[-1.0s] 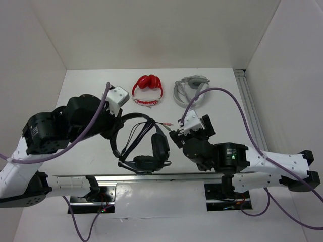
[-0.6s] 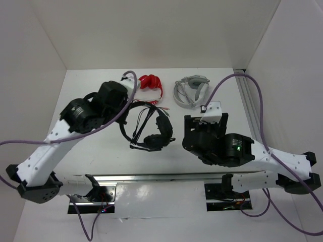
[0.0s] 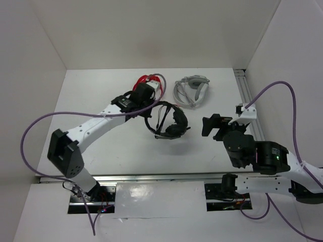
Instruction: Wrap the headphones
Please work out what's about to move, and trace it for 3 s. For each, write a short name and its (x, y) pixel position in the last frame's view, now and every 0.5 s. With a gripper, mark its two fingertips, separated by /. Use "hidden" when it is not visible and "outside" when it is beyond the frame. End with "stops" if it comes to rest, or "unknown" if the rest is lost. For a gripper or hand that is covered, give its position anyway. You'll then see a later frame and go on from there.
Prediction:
black headphones: (167, 120) (185, 123) (196, 128) stops
robot's left gripper: (147, 112)/(148, 112) (171, 114)/(172, 115) (178, 123)/(179, 123) (172, 125)/(186, 128) (148, 111)/(167, 112) (91, 142)/(108, 140) (85, 150)/(102, 148)
robot's right gripper: (204, 117)/(224, 118) (203, 118)/(223, 118) (204, 119)/(225, 118) (202, 121)/(222, 120) (197, 123)/(217, 121) (207, 130)/(225, 126) (214, 133)/(232, 130)

